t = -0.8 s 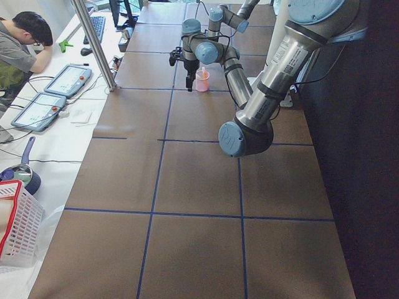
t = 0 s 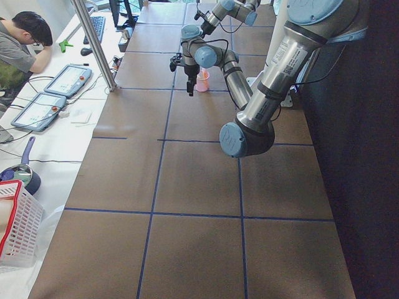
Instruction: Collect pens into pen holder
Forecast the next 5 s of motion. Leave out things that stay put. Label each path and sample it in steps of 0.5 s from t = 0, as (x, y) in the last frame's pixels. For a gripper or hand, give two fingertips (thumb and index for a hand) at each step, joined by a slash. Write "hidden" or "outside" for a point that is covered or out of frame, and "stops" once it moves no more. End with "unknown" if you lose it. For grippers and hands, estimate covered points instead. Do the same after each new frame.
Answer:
person's hand: (45, 45)/(47, 40) (45, 45)/(46, 40) (45, 44)/(46, 40) (44, 44)/(46, 40) (44, 44)/(46, 39) (43, 41)/(46, 36) (45, 35)/(47, 30) (46, 30)/(48, 24) (46, 32)/(47, 27) (42, 50)/(46, 49) (41, 56)/(45, 57)
robot's left gripper: (191, 96)/(195, 85) (191, 97)/(195, 86) (191, 98)/(195, 87) (191, 98)/(195, 87) (192, 98)/(195, 86) (192, 97)/(195, 86) (191, 97)/(195, 86) (192, 97)/(195, 86) (191, 97)/(195, 86) (188, 101)/(193, 90) (175, 120)/(182, 108)
robot's right gripper: (192, 49)/(192, 48) (190, 52)/(190, 51) (193, 62)/(193, 61) (197, 65)/(197, 64) (198, 66)/(198, 65) (198, 67)/(198, 66) (198, 69)/(200, 65) (196, 67)/(199, 61) (197, 63)/(200, 55) (194, 48)/(194, 40) (191, 26)/(188, 19)

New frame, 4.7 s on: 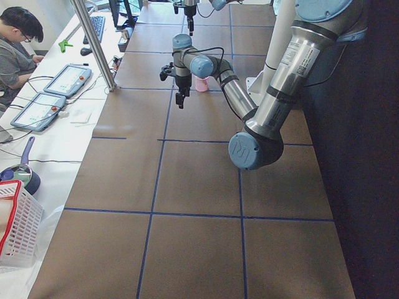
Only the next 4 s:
person's hand: (41, 57)/(45, 57) (41, 56)/(45, 57) (41, 56)/(46, 56) (42, 55)/(46, 56) (42, 55)/(46, 56) (42, 55)/(47, 56) (38, 48)/(38, 46) (40, 44)/(38, 40) (44, 42)/(43, 37)
robot's left gripper: (184, 106)/(189, 95) (169, 131)/(178, 118) (165, 176)/(174, 158) (185, 212)/(191, 189) (191, 218)/(196, 196) (192, 221)/(197, 198) stops
robot's right gripper: (192, 40)/(191, 33) (191, 18)/(188, 11) (200, 0)/outside outside outside stops

